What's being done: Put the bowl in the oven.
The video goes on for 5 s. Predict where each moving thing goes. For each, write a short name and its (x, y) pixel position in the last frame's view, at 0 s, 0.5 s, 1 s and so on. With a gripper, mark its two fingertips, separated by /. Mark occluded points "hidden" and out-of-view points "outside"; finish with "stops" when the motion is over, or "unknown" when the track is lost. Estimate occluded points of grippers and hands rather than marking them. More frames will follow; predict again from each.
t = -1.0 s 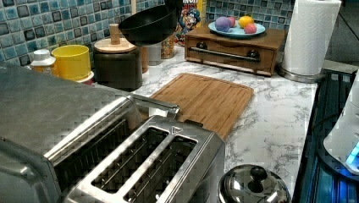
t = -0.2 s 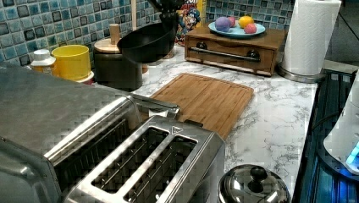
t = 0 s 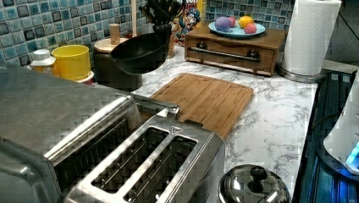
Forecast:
black bowl: (140, 53) (126, 68) (119, 77) (114, 94) (103, 101) hidden hidden hidden hidden hidden hidden
black robot gripper: (161, 41)/(164, 41) (146, 54)/(150, 53) (137, 63)/(141, 62) (131, 80)/(135, 79) (121, 87)/(124, 86) (108, 101)/(111, 100) (98, 103)/(101, 101) (90, 103)/(94, 102) (90, 106)/(93, 105) (89, 110)/(93, 109) (90, 117)/(93, 116)

